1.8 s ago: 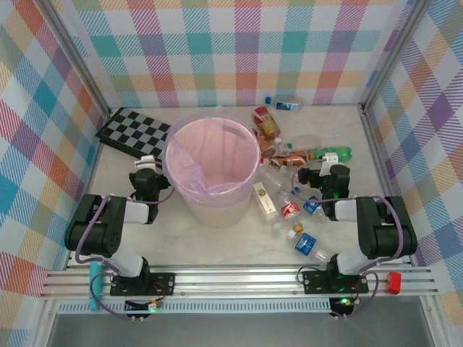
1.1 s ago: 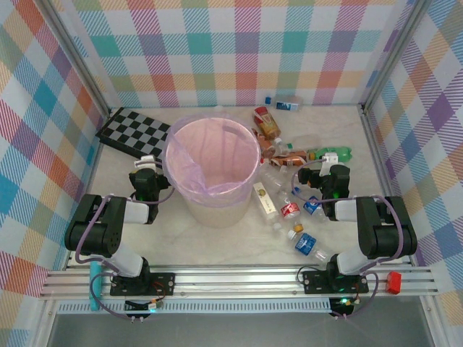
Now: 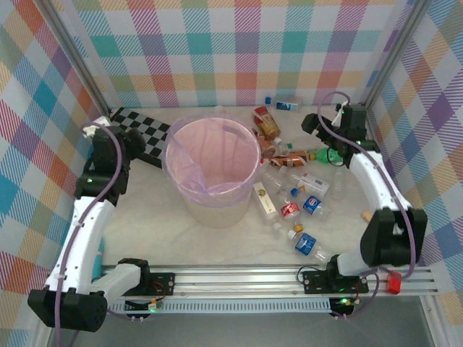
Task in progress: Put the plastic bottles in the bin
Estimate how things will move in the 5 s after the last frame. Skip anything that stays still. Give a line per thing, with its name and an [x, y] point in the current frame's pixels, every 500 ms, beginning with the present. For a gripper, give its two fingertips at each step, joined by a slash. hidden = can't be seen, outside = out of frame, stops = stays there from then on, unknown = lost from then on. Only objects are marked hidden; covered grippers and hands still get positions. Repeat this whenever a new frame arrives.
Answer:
bin with pink liner: [212, 168] [212, 168] [212, 168] [212, 169] [211, 171] [211, 167] [211, 164] stops
clear bottle with blue cap: [284, 103] [284, 103] [284, 103] [284, 103] [284, 103] [285, 105] [286, 106] [287, 108] [289, 110] stops
robot's left gripper: [110, 148]/[133, 135] [149, 143]/[172, 137] [153, 158]/[168, 154] [168, 159]/[170, 158] [166, 158]/[167, 158] [167, 153]/[167, 153] [166, 150]/[166, 150] [166, 147]/[166, 147] [165, 146]/[166, 146] [164, 146]/[165, 146] [161, 150]/[169, 147]
robot's right gripper: [307, 123]/[328, 134] [292, 112]/[303, 130] [289, 105]/[298, 123] [289, 103]/[296, 119] [294, 96]/[297, 113] [298, 98]/[299, 109] [299, 110]/[302, 119] [300, 103]/[306, 118] [292, 104]/[299, 121] [290, 103]/[296, 119] [294, 106]/[298, 116]

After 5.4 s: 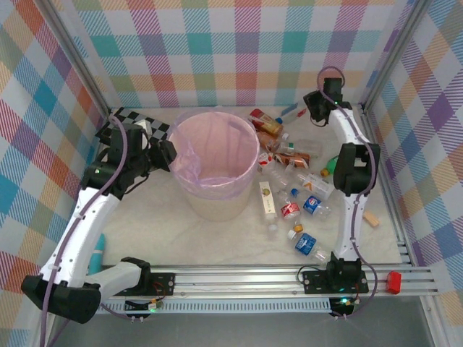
clear bottle with blue cap: [292, 113] [292, 113] [292, 114] [291, 115] [296, 114] [298, 106] [295, 89] [293, 72] [278, 76] [247, 111] [216, 147]
robot's left gripper: [158, 154]/[171, 149] [159, 155]/[169, 151] [163, 159]/[173, 155] [161, 159]/[171, 155] [156, 159]/[168, 155] [161, 158]/[171, 154] [165, 165]/[171, 162] [168, 165]/[169, 164] [169, 172]/[169, 172] [172, 177]/[172, 177] [173, 181]/[174, 180]
robot's right gripper: [306, 100]/[310, 109] [312, 78]/[321, 92] [285, 111]/[297, 126] [277, 113]/[289, 127] [284, 119]/[289, 125] [300, 112]/[304, 117] [308, 93]/[313, 97] [304, 85]/[310, 89] [255, 101]/[261, 102] [216, 155]/[222, 154] [215, 168]/[224, 165]

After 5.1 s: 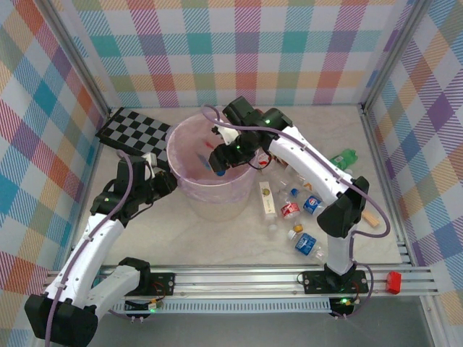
clear bottle with blue cap: [210, 154] [211, 165] [212, 176] [213, 184] [216, 183] [217, 184] stops
clear unlabelled bottle with white cap: [344, 188] [344, 188] [344, 188] [344, 188] [343, 189] [341, 192] [342, 188] [345, 183] [320, 141] [248, 135] [219, 168]
robot's left gripper: [170, 182]/[175, 179] [146, 165]/[159, 161] [152, 153]/[168, 150] [166, 157]/[181, 155] [171, 155]/[178, 153] [173, 154]/[176, 153] [173, 153]/[176, 153] [173, 153]/[176, 152] [175, 150]/[178, 150] stops
robot's right gripper: [214, 168]/[226, 164] [208, 152]/[225, 144] [285, 131]/[311, 134] [332, 157]/[353, 173] [337, 161]/[355, 176] [335, 177]/[349, 190] [336, 178]/[348, 189] [342, 177]/[350, 184] [332, 129]/[339, 136] [235, 117]/[242, 118] [205, 169]/[215, 167]

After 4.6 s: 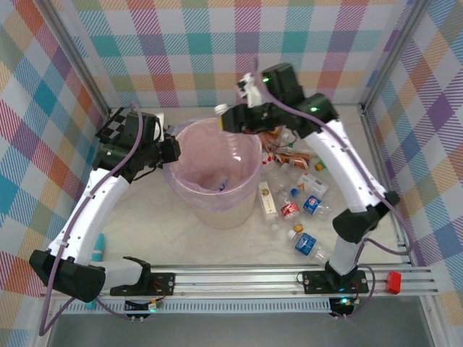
clear unlabelled bottle with white cap: [231, 137] [216, 176] [215, 179] stops
blue-label water bottle with white cap: [309, 246] [309, 246] [309, 246] [309, 246] [309, 246] [308, 247] [307, 250] [305, 249] [299, 223] [294, 150] [234, 122]
robot's right gripper: [220, 126]/[228, 126] [207, 174]/[217, 171] [200, 171]/[220, 166] [227, 153]/[253, 142] [290, 218]/[319, 213] [296, 247]/[325, 243] [290, 245]/[314, 242] [291, 243]/[309, 242] [287, 213]/[304, 215] [283, 134]/[300, 136] [224, 110]/[238, 108]

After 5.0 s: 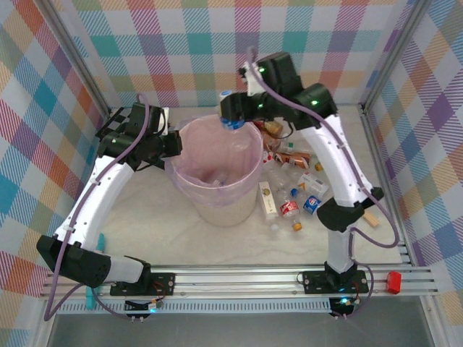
bin with pink liner: [216, 168] [216, 168] [216, 168] [216, 168] [205, 173] [179, 171] [154, 177] [150, 174] [154, 173] [158, 172] [162, 173]
clear bottle with blue cap: [220, 183] hidden hidden [220, 183] [209, 187] [187, 188] hidden hidden hidden hidden [173, 188]
clear unlabelled bottle with white cap: [216, 181] [216, 181] [216, 181] [216, 180] [205, 184] [182, 186] [157, 194] [153, 190] [158, 189] [161, 187] [167, 187]
blue-label water bottle with white cap: [234, 122] [222, 163] [218, 183] [219, 187] [208, 192] [184, 192] hidden hidden hidden hidden hidden
clear bottle with red and green label: hidden hidden hidden hidden hidden [210, 155] [210, 155] [210, 155] [209, 157] [211, 156] [213, 136]
robot's left gripper: [178, 145]/[179, 145] [178, 145]/[179, 145] [178, 144]/[179, 144] [176, 146]/[178, 146] [162, 151]/[163, 151] [132, 159]/[133, 159] [106, 174]/[107, 173] [104, 172]/[105, 172] [108, 172]/[109, 171] [111, 171]/[112, 170] [117, 170]/[118, 169]
robot's right gripper: [223, 110]/[237, 109] [203, 165]/[216, 162] [199, 182]/[219, 176] [191, 156]/[213, 145] [199, 138]/[218, 119] [225, 119]/[244, 104] [214, 135]/[232, 124] [209, 155]/[222, 142] [213, 170]/[225, 158] [213, 168]/[223, 160] [219, 149]/[229, 142]

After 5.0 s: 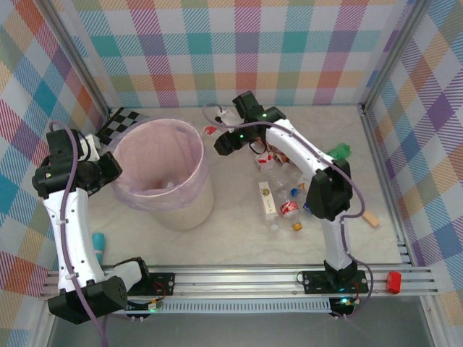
bin with pink liner: [162, 173] [183, 175] [200, 173] [207, 170] [207, 170] [205, 169] [198, 166] [190, 164] [184, 162] [180, 164] [177, 165]
clear bottle with blue cap: [173, 188] [189, 190] [205, 187] [211, 185] hidden hidden hidden hidden hidden hidden hidden
clear unlabelled bottle with white cap: [167, 187] [184, 188] [200, 185] [206, 182] [206, 182] [206, 182] [203, 178] [200, 175] [197, 173] [194, 174] [191, 175]
blue-label water bottle with white cap: hidden [197, 195] [205, 192] [211, 190] hidden hidden hidden hidden hidden hidden hidden
clear bottle with red and green label: [213, 136] [241, 121] [222, 121] [203, 142] [208, 164] [213, 178] [206, 177] [199, 175] [192, 175] [189, 176] [186, 177]
robot's left gripper: [117, 170]/[118, 169] [139, 166]/[140, 166] [163, 154]/[164, 154] [164, 150]/[165, 150] [167, 149]/[168, 149] [167, 149]/[168, 148] [167, 148]/[168, 148] [156, 148]/[157, 148] [140, 151]/[140, 150] [135, 153]/[136, 153] [130, 157]/[131, 156]
robot's right gripper: [219, 149]/[229, 142] [252, 133]/[265, 126] [239, 130]/[251, 121] [215, 162]/[225, 152] [213, 170]/[227, 159] [210, 170]/[227, 157] [205, 154]/[224, 138] [221, 125]/[244, 113] [230, 124]/[254, 119] [221, 131]/[245, 128] [219, 139]/[240, 137]

